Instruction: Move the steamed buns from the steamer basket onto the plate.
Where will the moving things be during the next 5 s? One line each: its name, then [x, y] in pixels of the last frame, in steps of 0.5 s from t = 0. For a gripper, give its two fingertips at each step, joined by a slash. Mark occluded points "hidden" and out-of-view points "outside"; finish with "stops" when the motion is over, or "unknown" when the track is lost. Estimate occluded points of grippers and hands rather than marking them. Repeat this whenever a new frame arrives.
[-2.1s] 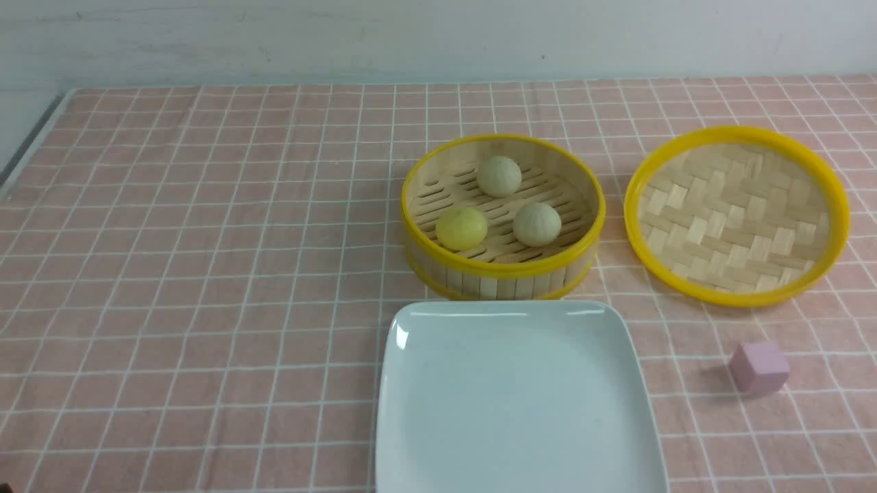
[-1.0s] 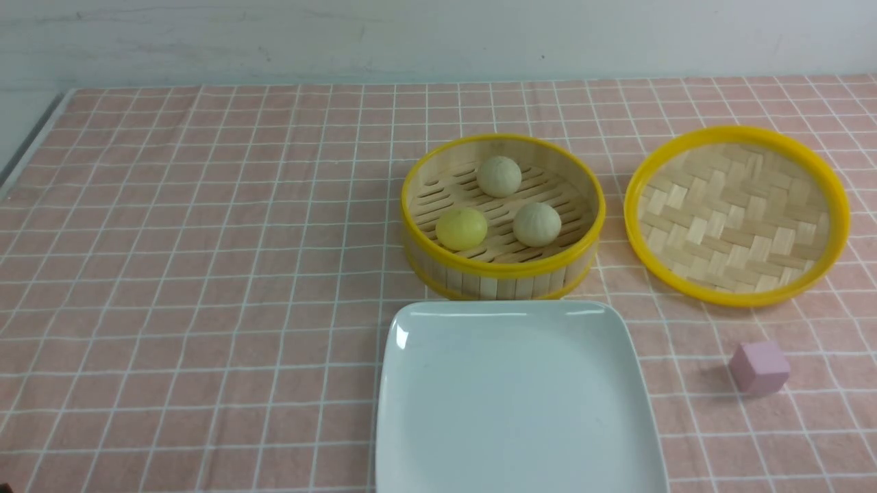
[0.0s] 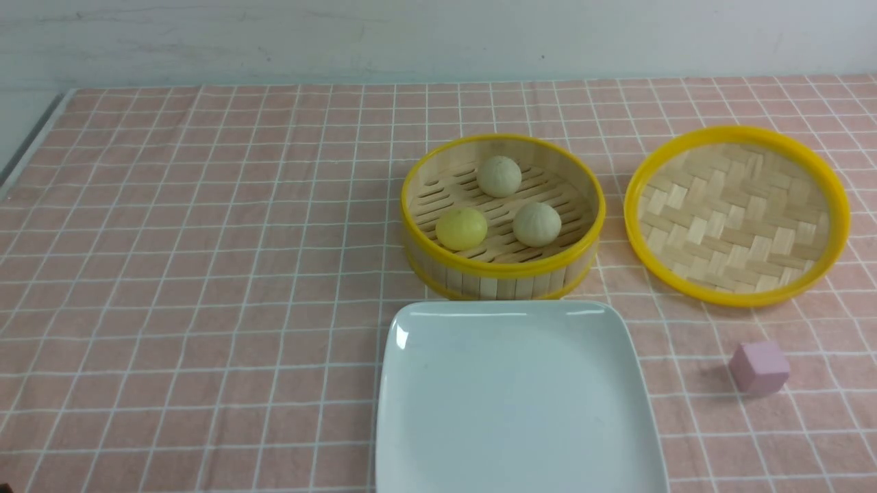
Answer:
robot's left gripper: outside outside outside outside outside/[9, 483] outside/[3, 432] outside outside/[16, 407] [2, 268]/[79, 264] [16, 229]/[86, 233] [18, 231]/[89, 237]
robot's right gripper: outside outside outside outside outside outside outside outside [793, 184]/[811, 157] [699, 99]/[712, 83] [563, 169]/[579, 150]

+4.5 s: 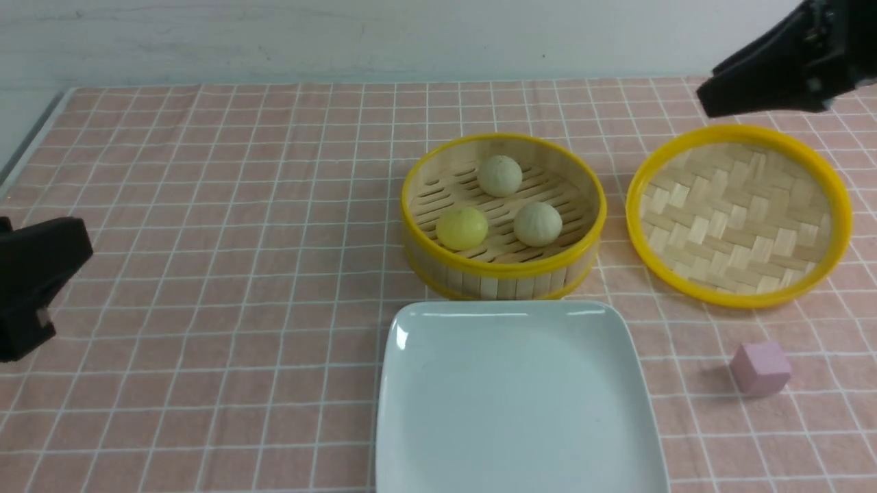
white steamed bun: [537, 223] [537, 223] [537, 223] [538, 223] [539, 222] [550, 236] [576, 277] [602, 318] [594, 332] [578, 340] [574, 353]
robot's right gripper: [699, 99]/[712, 83] [563, 169]/[579, 150] [541, 201]/[562, 178] [527, 212]/[546, 193] [521, 233]/[538, 216] [536, 187]/[537, 185] [575, 60]/[577, 59] [622, 260]/[624, 258] [556, 342]/[557, 341] [559, 339]/[566, 329] [554, 276]/[579, 246]

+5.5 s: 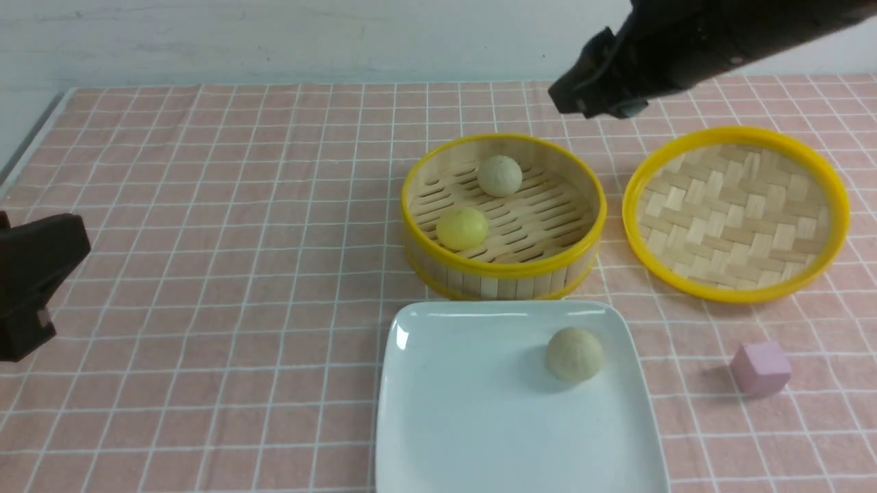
white steamed bun: [499, 175] [499, 175] [499, 175] [499, 175] [500, 178] [520, 165] [554, 142] [574, 167] [539, 344] [505, 358] [506, 362]
robot's left gripper: [11, 223]/[82, 229] [22, 234]/[92, 241] [25, 238]/[95, 245] [27, 240]/[96, 248] [40, 256]/[108, 264] [41, 256]/[108, 265] [41, 256]/[108, 265] [36, 251]/[104, 259] [44, 260]/[111, 269] [50, 268]/[116, 277] [50, 268]/[116, 278]
robot's right gripper: [556, 96]/[582, 78] [508, 151]/[530, 135] [491, 166]/[516, 149] [484, 174]/[508, 158] [492, 175]/[507, 164] [508, 173]/[509, 172] [569, 56]/[571, 55] [576, 118]/[578, 117] [530, 342]/[531, 341] [495, 347]/[496, 346] [505, 357]/[511, 346]

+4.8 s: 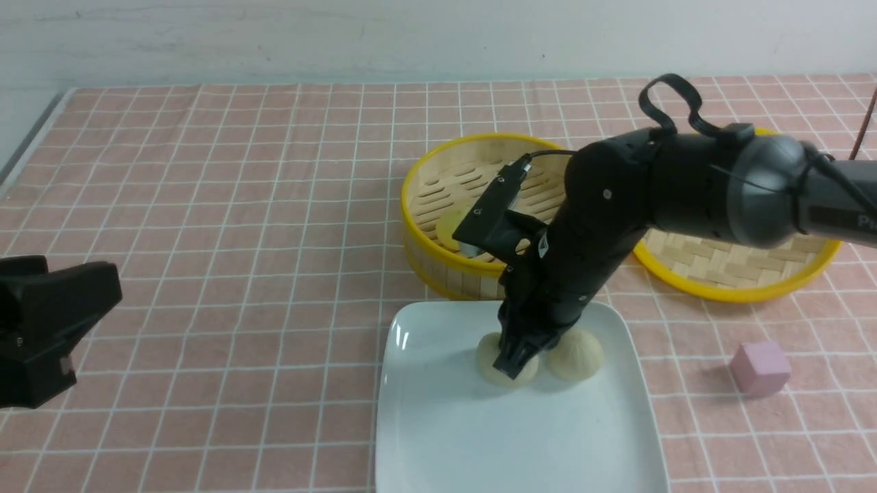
robot's left gripper: [50, 268]/[116, 278] [50, 268]/[116, 278] [50, 268]/[116, 278] [49, 268]/[116, 277] [49, 267]/[115, 276] [45, 261]/[112, 270] [43, 259]/[110, 268] [102, 222]/[159, 227] [252, 222]/[285, 224] [309, 152]/[342, 169] [369, 186]/[406, 204]
robot's right gripper: [505, 347]/[505, 346] [490, 350]/[518, 304] [574, 114]/[620, 77] outside outside outside outside outside outside outside outside

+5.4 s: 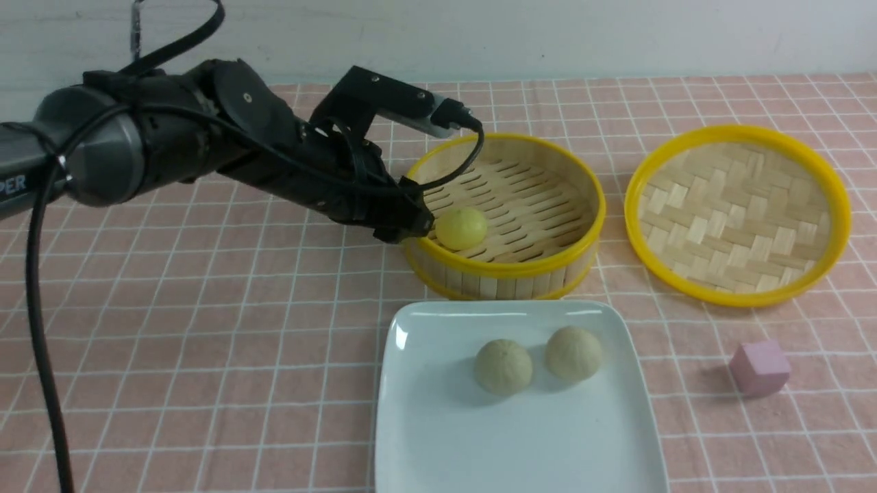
yellow steamed bun: [460, 227] [460, 227] [460, 227] [460, 226] [458, 218] [460, 227] [460, 227] [460, 227] [462, 220] [456, 237] [439, 289]
robot's left gripper: [392, 205]/[430, 225] [446, 188]/[481, 214] [439, 187]/[470, 218] [442, 191]/[469, 218] [456, 194]/[456, 194] [453, 98]/[453, 98] [445, 150]/[475, 177] [448, 205]/[475, 227] [447, 209]/[468, 225] [463, 160]/[465, 161] [453, 167]/[455, 168]

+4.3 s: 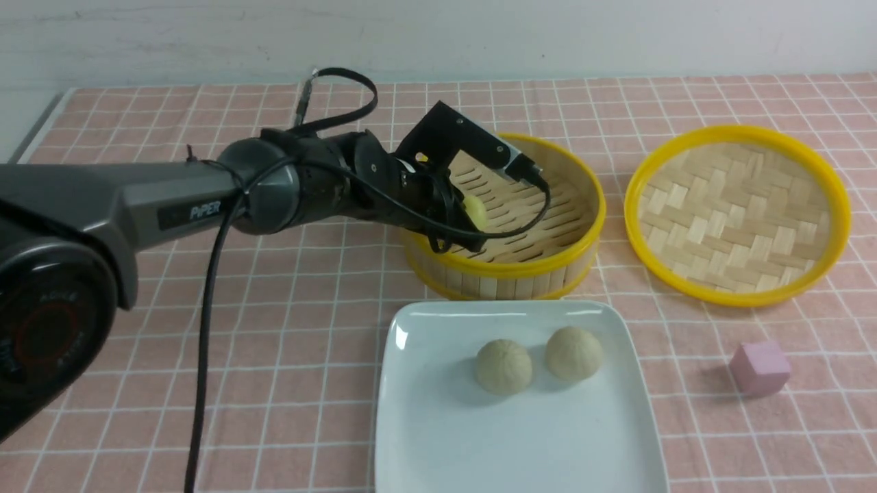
yellow steamed bun: [463, 216] [446, 268] [428, 320] [422, 355] [431, 365] [429, 372] stops
robot's left gripper: [459, 209]/[461, 210] [459, 129]/[461, 131] [430, 262]/[432, 263] [429, 340]/[430, 342] [437, 346]/[441, 349] [426, 334]/[475, 365] [403, 103]/[449, 138] outside outside outside outside

